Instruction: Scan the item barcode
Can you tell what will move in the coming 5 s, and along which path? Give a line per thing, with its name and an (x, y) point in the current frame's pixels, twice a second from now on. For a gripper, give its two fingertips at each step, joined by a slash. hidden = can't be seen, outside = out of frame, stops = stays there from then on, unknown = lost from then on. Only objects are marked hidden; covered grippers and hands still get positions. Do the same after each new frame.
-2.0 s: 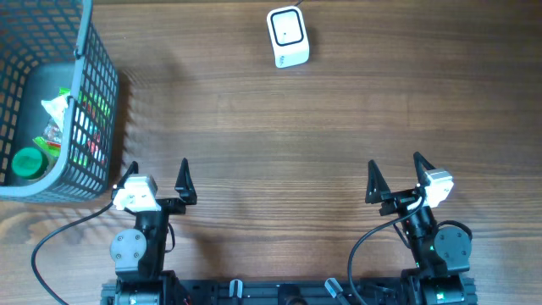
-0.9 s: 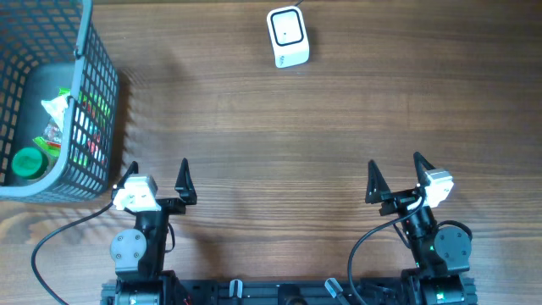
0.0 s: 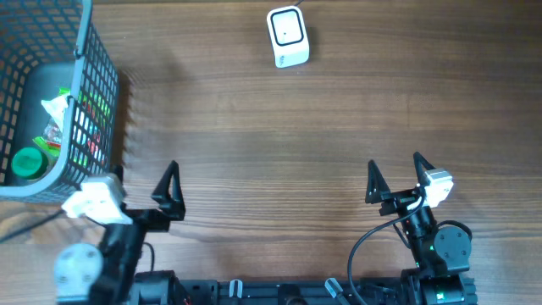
teal snack packet: (59, 113) hidden (59, 113) (59, 113) (59, 114) hidden (47, 103) (39, 69) (167, 114) (269, 149) (263, 150)
red stick sachet: (89, 134) (89, 134) (89, 134) (89, 134) (88, 135) (85, 139) (72, 114) (73, 69) (190, 122) (283, 164) (281, 168)
small pink packet: hidden hidden hidden hidden hidden hidden hidden (44, 30) hidden hidden (276, 152)
robot's left gripper: (124, 163)/(172, 161) (118, 69)/(169, 55) outside (36, 120)/(68, 91) (60, 124)/(92, 100) (72, 126)/(82, 120) (42, 92)/(45, 89) (20, 33)/(24, 28) (257, 102)/(262, 101) (264, 142)/(302, 138) (243, 132)/(283, 130)

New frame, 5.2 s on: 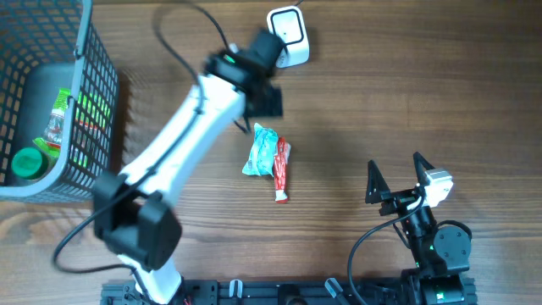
teal snack packet: (261, 151) (261, 151) (261, 151) (261, 151) (261, 151) (261, 151) (261, 151) (261, 151) (262, 151) (271, 153) (283, 155)
red stick sachet: (280, 169) (280, 169) (280, 169) (280, 169) (280, 169) (280, 169) (280, 169) (280, 169) (280, 169) (288, 172) (298, 175)
small pink packet: (276, 152) (276, 152) (276, 152) (276, 152) (276, 152) (276, 152) (276, 152) (276, 152) (276, 152) (284, 153) (294, 156)
green snack bag: (72, 127) (72, 127) (72, 127) (68, 126) (61, 124) (55, 69) (159, 99) (215, 127) (222, 140) (239, 146) (257, 147)
robot's left gripper: (225, 111)/(269, 109) outside/(7, 25) (11, 117)/(48, 90) (50, 137)/(83, 115) (52, 112)/(52, 112) outside (179, 81)/(179, 81) (202, 128)/(210, 121) (191, 139)/(204, 132) (202, 153)/(206, 151) (226, 147)/(233, 145)

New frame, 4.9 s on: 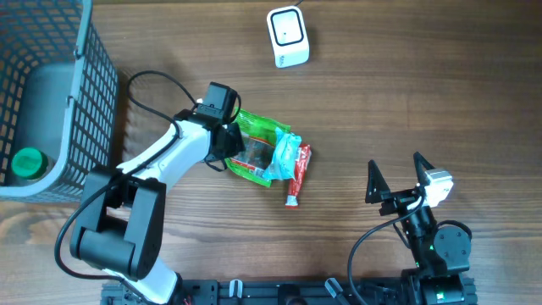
jar with green lid: (31, 164) (31, 164) (31, 164) (34, 165) (36, 166) (36, 166) (70, 144) (111, 117) (152, 90) hidden hidden
robot's left gripper: (227, 149)/(232, 148) (127, 59)/(168, 31) outside/(2, 102) (19, 181)/(41, 141) (26, 183)/(46, 145) (30, 176)/(43, 153) outside (43, 104)/(65, 79) (125, 103)/(145, 84) (185, 143)/(195, 124) (197, 152)/(197, 132)

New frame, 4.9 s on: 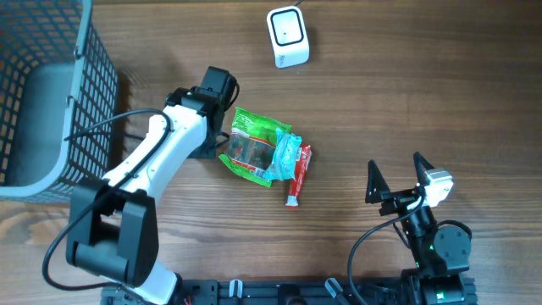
teal snack packet: (283, 155) (283, 155) (283, 155) (283, 155) (283, 155) (283, 155) (283, 155) (282, 156) (280, 158) (285, 156) (299, 149)
robot's left gripper: (196, 152)/(197, 132) (198, 147)/(194, 124) (195, 150)/(188, 111) (137, 117)/(169, 84) (158, 107)/(202, 96) (83, 70)/(125, 46) (89, 81)/(129, 57) stops
robot's right gripper: (371, 162)/(413, 154) (371, 162)/(412, 154) (371, 162)/(412, 154) (371, 162)/(412, 154) (372, 161)/(411, 155) (369, 149)/(402, 151) (323, 131)/(348, 133) (285, 143)/(310, 142) (281, 144)/(297, 141) (287, 137)/(288, 136) (309, 130)/(310, 129)

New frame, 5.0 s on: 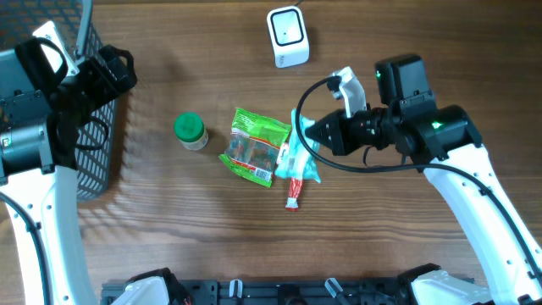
teal snack packet: (299, 149) (324, 65) hidden hidden hidden (350, 49) (418, 115) (418, 123) hidden (418, 123) (418, 123)
red stick sachet: (297, 178) (297, 178) (297, 178) (297, 178) (297, 178) (297, 178) (297, 178) (297, 178) (297, 178) (297, 178) (318, 182)
robot's right gripper: (309, 130)/(310, 129) (341, 47)/(343, 47) outside outside (286, 13)/(287, 12) (365, 24)/(367, 24) (425, 104)/(437, 109) (411, 97)/(441, 107) (321, 144)/(346, 148) (293, 201)/(301, 203) (322, 205)/(323, 205)

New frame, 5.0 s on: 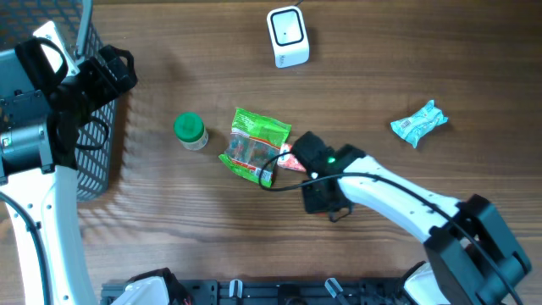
red stick sachet: (318, 182) (346, 176) (343, 172) (343, 172) (339, 165) (321, 144) (331, 136) (327, 95) (300, 5) (314, 18) (303, 38)
robot's right gripper: (322, 205)/(323, 205) (339, 195)/(361, 179) (355, 172)/(386, 177) (355, 190)/(371, 197) (358, 190)/(360, 191) (338, 171)/(339, 171) (344, 171)/(345, 171) (375, 104)/(377, 104) (336, 33)/(338, 32) (326, 29)/(327, 28) (312, 46)/(313, 46)

